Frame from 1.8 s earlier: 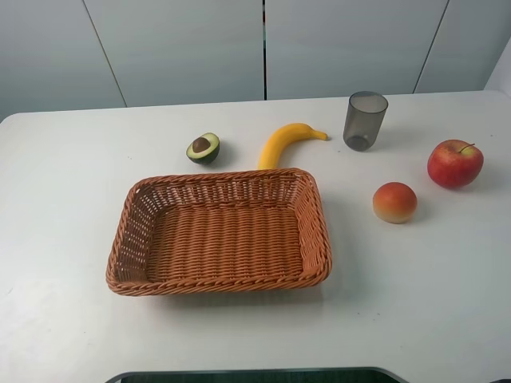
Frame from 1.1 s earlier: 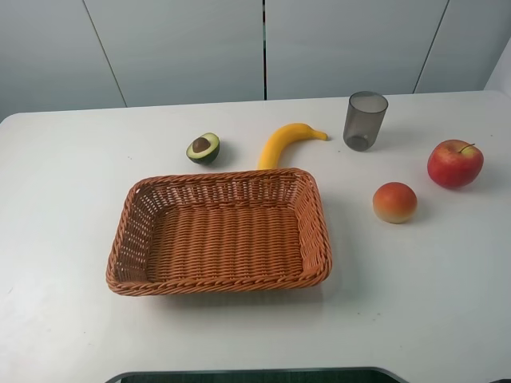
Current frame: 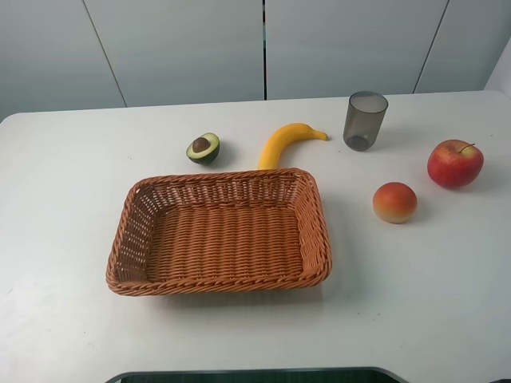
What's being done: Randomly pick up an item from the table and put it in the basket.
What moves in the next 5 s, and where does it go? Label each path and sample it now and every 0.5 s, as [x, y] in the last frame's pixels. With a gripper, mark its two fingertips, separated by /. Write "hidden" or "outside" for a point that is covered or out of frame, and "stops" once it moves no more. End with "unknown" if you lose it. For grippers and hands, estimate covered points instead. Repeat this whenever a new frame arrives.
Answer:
yellow banana: [283, 141] [283, 141] [283, 141] [283, 141] [283, 141] [283, 141] [283, 141] [283, 141] [281, 142] [281, 142] [278, 121]
black robot gripper: outside outside [430, 118]/[509, 112] [375, 117]/[448, 114] [284, 114]/[345, 118] [264, 131]/[320, 132] [248, 133]/[300, 139] [248, 155]/[297, 159] [258, 161]/[285, 163] [261, 161]/[282, 163] [261, 135]/[284, 134]

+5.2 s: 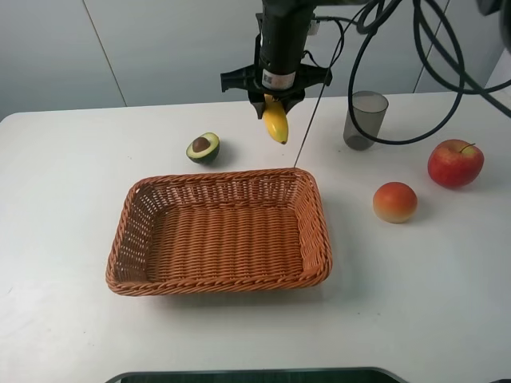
yellow banana: [276, 109] [289, 109] [290, 162] [245, 191] [236, 210] [240, 217] [235, 247] stops
black robot gripper: [260, 119]/[285, 117] [267, 123]/[291, 110] [284, 194]/[303, 173] [256, 220]/[267, 195] [246, 233]/[255, 210] [246, 238]/[255, 215] [246, 245]/[255, 200] [313, 179]/[342, 148] outside outside outside

